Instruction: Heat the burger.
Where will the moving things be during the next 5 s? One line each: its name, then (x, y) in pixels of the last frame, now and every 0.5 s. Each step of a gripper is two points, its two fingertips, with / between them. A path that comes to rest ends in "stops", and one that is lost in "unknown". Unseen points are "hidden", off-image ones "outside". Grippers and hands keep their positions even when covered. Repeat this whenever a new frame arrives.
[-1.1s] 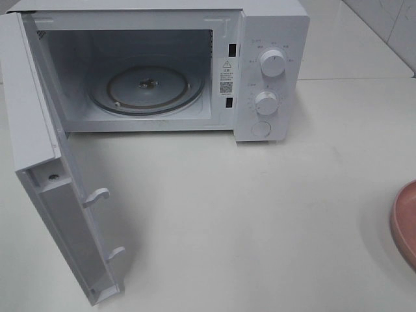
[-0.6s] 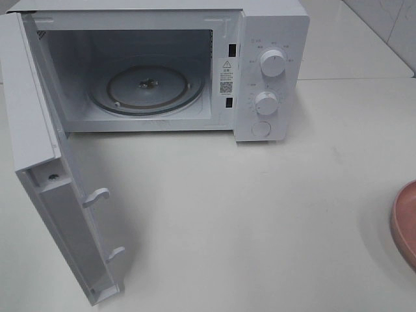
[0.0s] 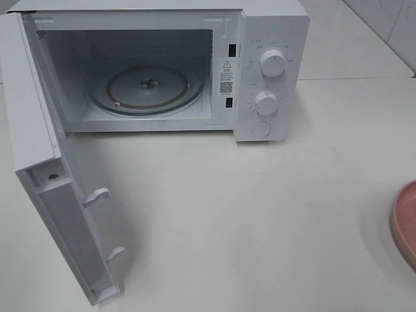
white microwave door: (55, 152) (55, 152) (55, 152) (55, 152) (55, 152) (62, 148) (97, 126) (128, 96) (129, 90) (130, 83) (130, 81)
black robot gripper: outside outside outside outside outside outside (59, 115)/(59, 155) (110, 98)/(119, 133) (147, 79)/(160, 111) (184, 61)/(202, 89) (202, 62)/(222, 87)

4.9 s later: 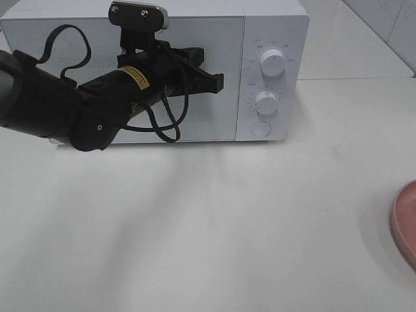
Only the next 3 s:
black robot gripper: (203, 55)/(222, 83) (195, 102)/(209, 125) (175, 178)/(170, 213) (73, 130)/(74, 177) outside outside outside

